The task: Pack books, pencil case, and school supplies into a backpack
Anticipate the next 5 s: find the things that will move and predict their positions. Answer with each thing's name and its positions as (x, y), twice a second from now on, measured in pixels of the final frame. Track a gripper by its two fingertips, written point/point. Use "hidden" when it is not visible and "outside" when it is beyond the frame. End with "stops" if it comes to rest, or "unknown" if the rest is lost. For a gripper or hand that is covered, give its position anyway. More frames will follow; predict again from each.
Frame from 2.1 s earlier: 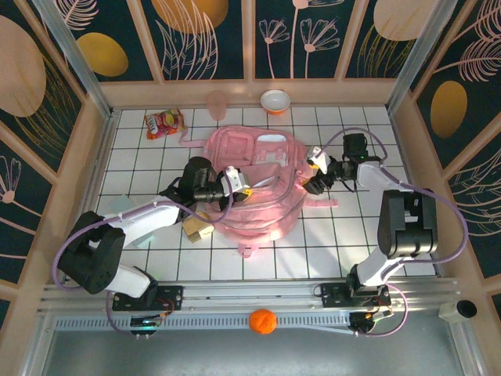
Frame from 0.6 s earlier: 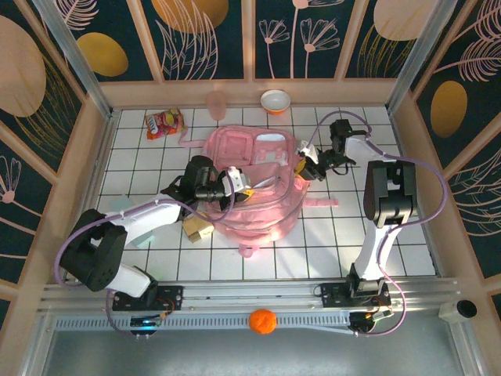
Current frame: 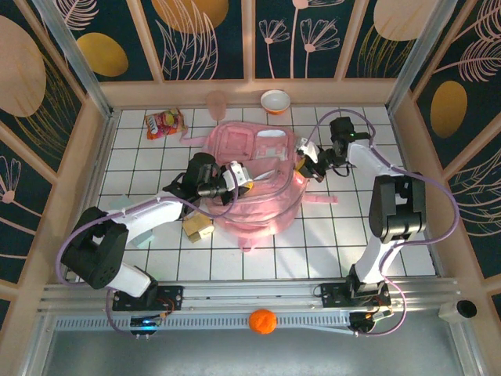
robot's right gripper: (297, 171)/(297, 171) (291, 174)/(291, 174) (283, 191)/(286, 188) (280, 196)/(282, 191) (281, 192)/(285, 187) (290, 184)/(298, 184) (285, 187)/(289, 188) (283, 186)/(288, 188) (283, 185)/(288, 186) (284, 188)/(286, 189) (275, 195)/(277, 196)

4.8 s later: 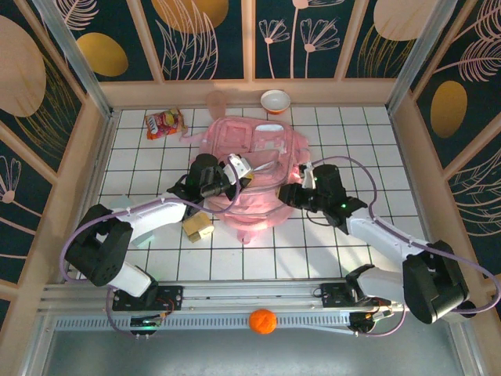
robot's left gripper: (252, 173)/(252, 173) (254, 174)/(254, 174) (256, 174)/(256, 174) (256, 175)/(257, 175) (256, 174)/(256, 174) (256, 173)/(256, 174) (262, 172)/(262, 173) (266, 178)/(266, 178) (270, 167)/(270, 167) (272, 153)/(272, 153) (277, 142)/(277, 142)
robot's right gripper: (278, 192)/(280, 193) (277, 195)/(279, 196) (294, 189)/(301, 192) (285, 185)/(295, 185) (281, 189)/(287, 187) (283, 192)/(284, 191) (276, 194)/(276, 194) (289, 192)/(290, 192) (287, 182)/(288, 182) (271, 189)/(272, 189) (266, 195)/(266, 195)

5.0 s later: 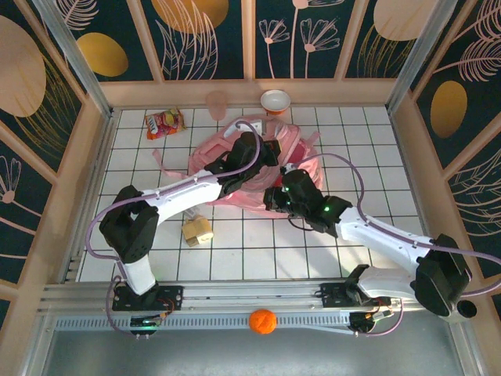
pink backpack: (257, 168) (266, 165) (273, 163) (272, 164) (272, 165) (266, 165) (263, 170) (263, 172) (264, 172) (265, 171) (272, 171)
robot's left gripper: (277, 142)/(277, 142) (279, 129)/(279, 129) (281, 124)/(281, 124) (278, 126)/(278, 126) (279, 125)/(279, 125) (274, 139)/(274, 139) (276, 147)/(276, 147) (276, 151)/(276, 151) (277, 151)/(277, 151) (252, 146)/(265, 151) (234, 185)/(245, 194)
robot's right gripper: (266, 195)/(266, 195) (260, 192)/(260, 192) (252, 189)/(253, 189) (238, 182)/(238, 182) (233, 196)/(243, 198) (242, 195)/(254, 195) (270, 181)/(281, 183) (270, 185)/(280, 189) (260, 186)/(269, 189) (269, 180)/(270, 180) (279, 165)/(279, 165)

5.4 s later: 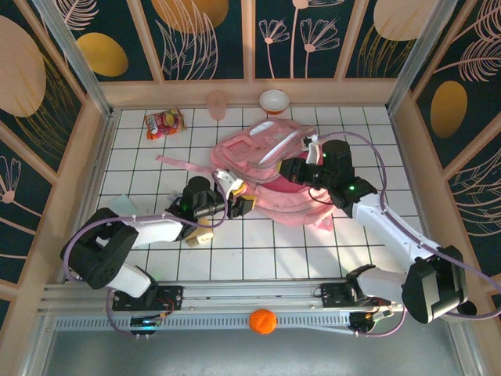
robot's left gripper: (247, 186)/(256, 197) (257, 187)/(258, 188) (250, 183)/(250, 183) (238, 168)/(238, 168) (223, 167)/(236, 166) (202, 170)/(221, 162) (178, 181)/(198, 166) (170, 188)/(192, 173) (172, 202)/(190, 182) (144, 205)/(161, 182) (108, 217)/(121, 192)
robot's right gripper: (278, 166)/(279, 166) (275, 165)/(276, 165) (276, 162)/(277, 162) (280, 156)/(280, 156) (281, 160)/(281, 160) (274, 156)/(276, 156) (254, 179)/(267, 183) (240, 204)/(256, 206) (228, 195)/(243, 196) (223, 196)/(237, 197) (224, 198)/(238, 199)

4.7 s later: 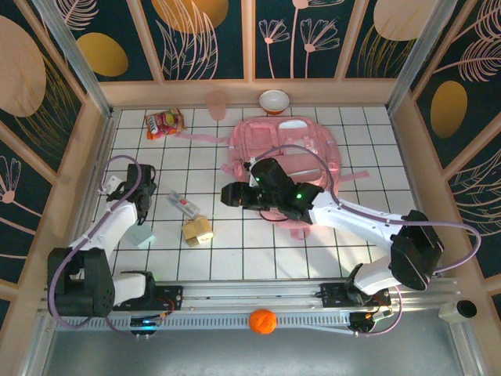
light blue notebook: (132, 222) (132, 222) (134, 218) (141, 215) (145, 217) (146, 218) (146, 218) (147, 218) (149, 217) (158, 211) (167, 207)
robot's left gripper: (125, 210)/(140, 186) (109, 221)/(122, 196) (116, 216)/(127, 195) (120, 210)/(127, 194) (124, 214)/(130, 203) (127, 221)/(144, 198) (130, 227)/(148, 206) (140, 226)/(157, 209) (144, 224)/(155, 211) (153, 216)/(161, 200) (161, 212)/(167, 196)
robot's right gripper: (223, 196)/(237, 197) (223, 198)/(237, 199) (222, 200)/(235, 200) (219, 201)/(232, 201) (212, 200)/(225, 201) (204, 198)/(216, 199) (201, 200)/(214, 201) (201, 202)/(214, 203) (203, 201)/(214, 201) (196, 203)/(205, 204) (183, 211)/(192, 212)

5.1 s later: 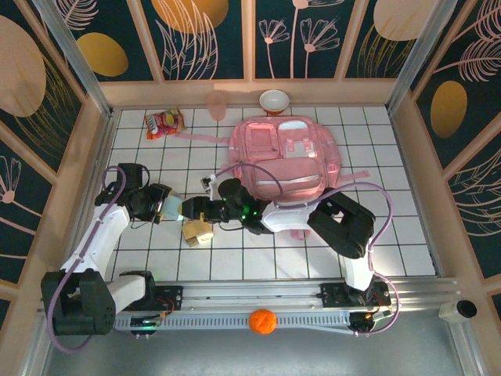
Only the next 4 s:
light blue notebook: (168, 206) (175, 202) (181, 202) (198, 197) (259, 174) (320, 150) (349, 158) (348, 161) (347, 163)
robot's left gripper: (162, 211)/(168, 195) (167, 206)/(172, 190) (168, 208)/(172, 191) (166, 209)/(172, 182) (158, 193)/(172, 172) (212, 162)/(235, 165) (268, 179)/(275, 202) (282, 172)/(286, 196) (284, 189)/(284, 189)
robot's right gripper: (180, 209)/(190, 210) (179, 206)/(187, 208) (177, 205)/(182, 206) (196, 205)/(200, 206) (237, 182)/(241, 183) (319, 159)/(322, 162) (354, 172)/(356, 176) (352, 175)/(354, 179) (351, 177)/(354, 181)

